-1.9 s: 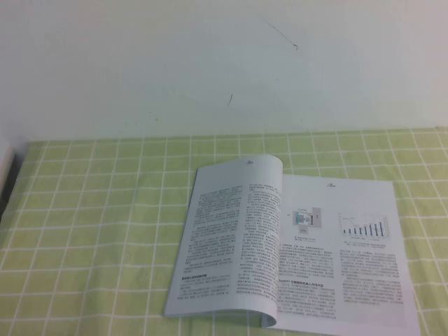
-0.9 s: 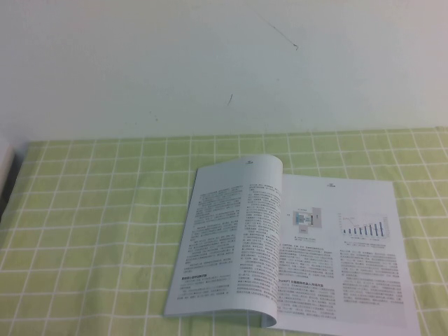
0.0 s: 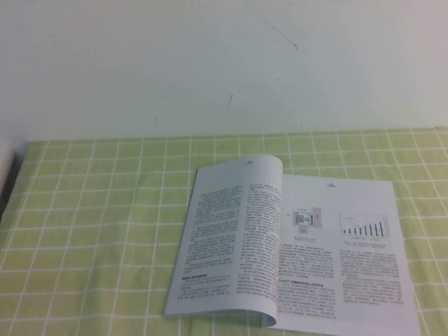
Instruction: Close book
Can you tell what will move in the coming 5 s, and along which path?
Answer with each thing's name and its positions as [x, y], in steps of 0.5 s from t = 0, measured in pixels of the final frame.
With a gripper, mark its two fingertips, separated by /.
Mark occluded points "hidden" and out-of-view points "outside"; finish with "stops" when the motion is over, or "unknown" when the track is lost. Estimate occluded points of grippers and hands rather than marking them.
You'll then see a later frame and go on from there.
magazine with Chinese text: [290, 247] [290, 247] [290, 247] [290, 247] [290, 247] [290, 247] [295, 247] [316, 249] [305, 241] [303, 238] [319, 238]
left gripper: outside outside outside [112, 235]/[112, 217] [184, 237]/[187, 224] [193, 247]/[196, 235] [205, 246]/[208, 235] [258, 247]/[261, 236] [286, 233]/[291, 221] [242, 230]/[247, 219] [277, 232]/[282, 220]
right gripper: outside outside outside outside [388, 324]/[381, 313] [387, 329]/[380, 317] [387, 329]/[380, 318] [385, 329]/[378, 317] [381, 320]/[374, 306] [379, 318]/[372, 304] [379, 312]/[372, 299]

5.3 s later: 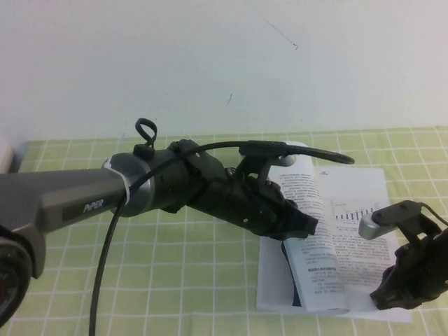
left gripper: [313, 234]/[317, 221] [251, 212]/[259, 200] [173, 267]/[176, 213] [95, 323]/[93, 227] outside outside outside outside outside outside outside

